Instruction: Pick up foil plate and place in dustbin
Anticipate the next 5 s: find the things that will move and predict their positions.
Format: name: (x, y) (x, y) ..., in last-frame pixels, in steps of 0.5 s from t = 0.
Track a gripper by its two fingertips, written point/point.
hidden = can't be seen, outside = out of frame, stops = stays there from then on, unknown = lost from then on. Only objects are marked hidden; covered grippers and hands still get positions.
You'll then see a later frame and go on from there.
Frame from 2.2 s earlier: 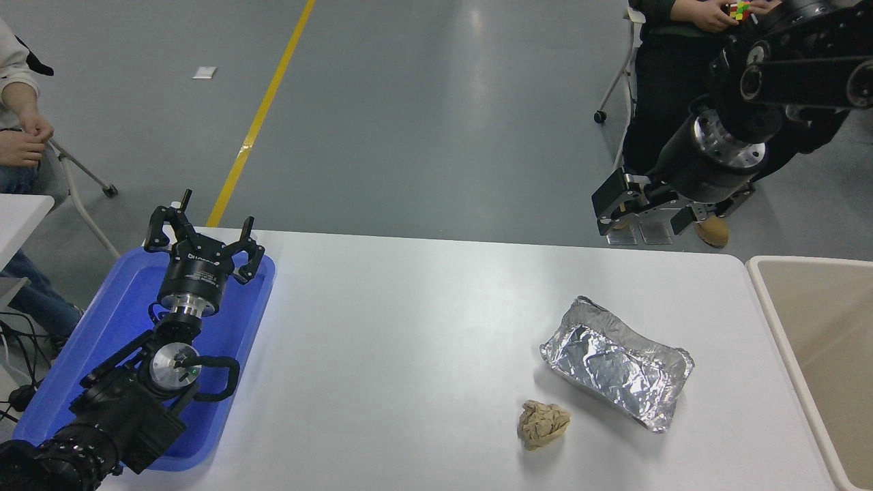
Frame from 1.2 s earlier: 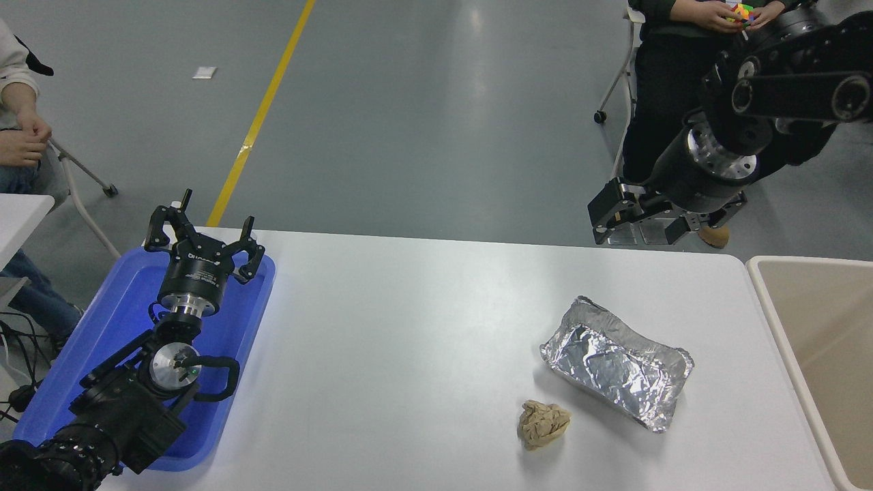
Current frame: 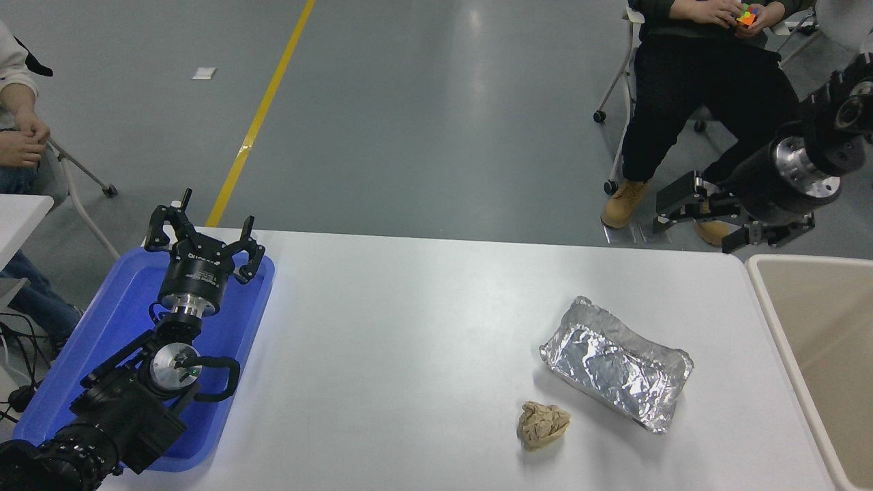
aluminium foil plate: (617, 363) (617, 363) (617, 363) (617, 363) (617, 363) (621, 366) (624, 366) (634, 335) (656, 266) (690, 184) (738, 143)
robot's right gripper: (656, 229)/(721, 245) (700, 293)/(760, 320) (685, 344)/(741, 375) (670, 378)/(720, 410) (661, 384)/(705, 413) (668, 400)/(679, 407) (671, 407)/(671, 407) (683, 376)/(683, 376) (708, 305)/(708, 305) (750, 222)/(750, 222) (786, 176)/(786, 176)

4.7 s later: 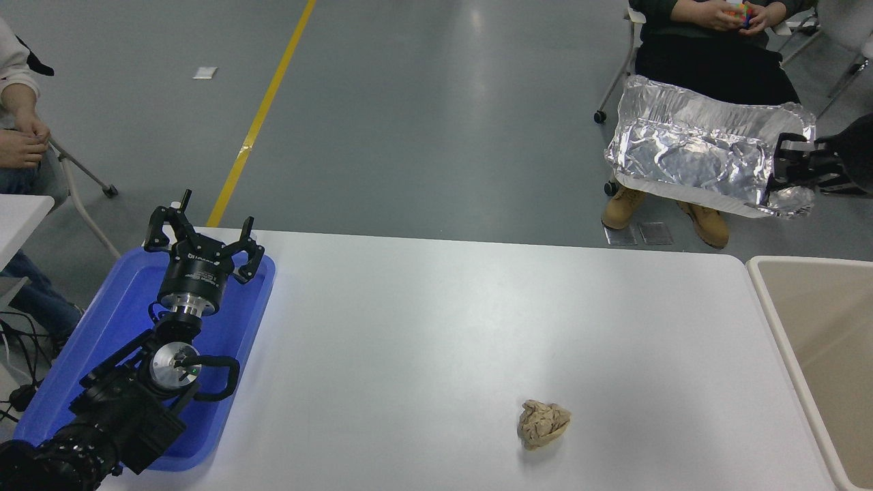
aluminium foil plate: (709, 147) (761, 140) (833, 146) (872, 211) hidden (872, 331) (848, 396) hidden hidden hidden hidden
robot's right gripper: (772, 192)/(772, 192) (797, 169)/(797, 169) outside outside outside outside outside outside (813, 153)/(868, 184) (649, 124)/(704, 141) (632, 224)/(698, 231)

